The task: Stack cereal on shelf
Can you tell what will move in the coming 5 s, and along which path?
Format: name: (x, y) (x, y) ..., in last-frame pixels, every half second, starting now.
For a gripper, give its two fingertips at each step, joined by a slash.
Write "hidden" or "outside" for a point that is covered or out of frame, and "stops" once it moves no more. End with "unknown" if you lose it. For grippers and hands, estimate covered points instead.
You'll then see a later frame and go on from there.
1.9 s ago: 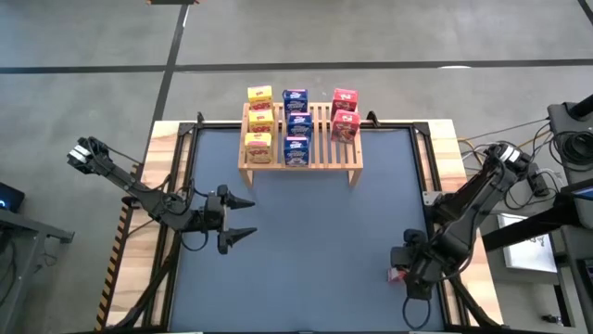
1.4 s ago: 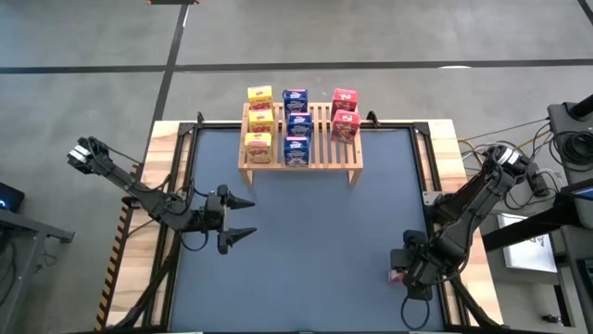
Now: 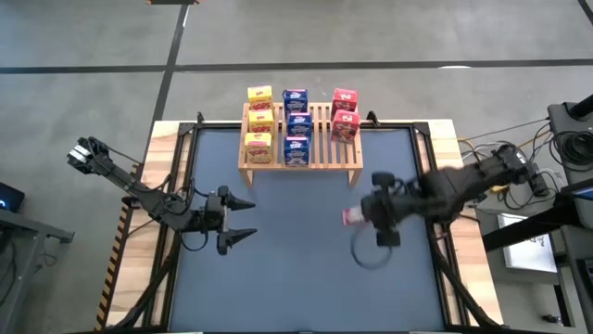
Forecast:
red cereal box: (356, 215) (352, 182) (347, 148) (343, 148) (340, 148) (342, 146) stops
robot's right gripper: (367, 223)/(366, 213) (355, 174)/(355, 165) (356, 154)/(356, 146) (348, 151)/(347, 143) (341, 146)/(341, 138) (342, 147)/(342, 139) (353, 148)/(353, 140) (351, 151)/(351, 143) (347, 150)/(347, 142) (346, 152)/(346, 139) (350, 151)/(350, 135)

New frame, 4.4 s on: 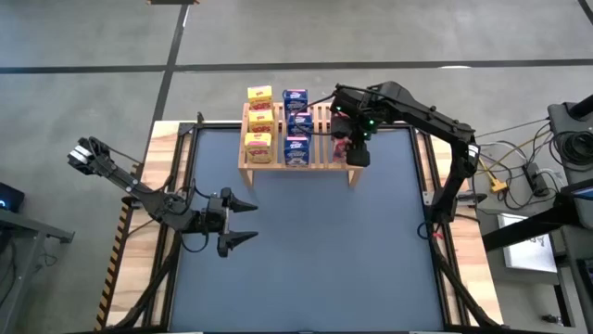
robot's left gripper: (258, 208)/(258, 232) (258, 208)/(258, 232) (258, 208)/(258, 232) (258, 204)/(257, 231) (222, 178)/(219, 204) (216, 172)/(216, 196) (226, 184)/(225, 208) (230, 181)/(229, 204) (234, 183)/(234, 206) stops
robot's right gripper: (346, 151)/(346, 141) (348, 151)/(349, 136) (363, 151)/(362, 135) (381, 176)/(377, 158) (399, 187)/(397, 169) (410, 188)/(409, 170) (386, 196)/(386, 180) (376, 194)/(378, 179) (375, 194)/(376, 183) (376, 179)/(377, 177) (373, 187)/(373, 187)

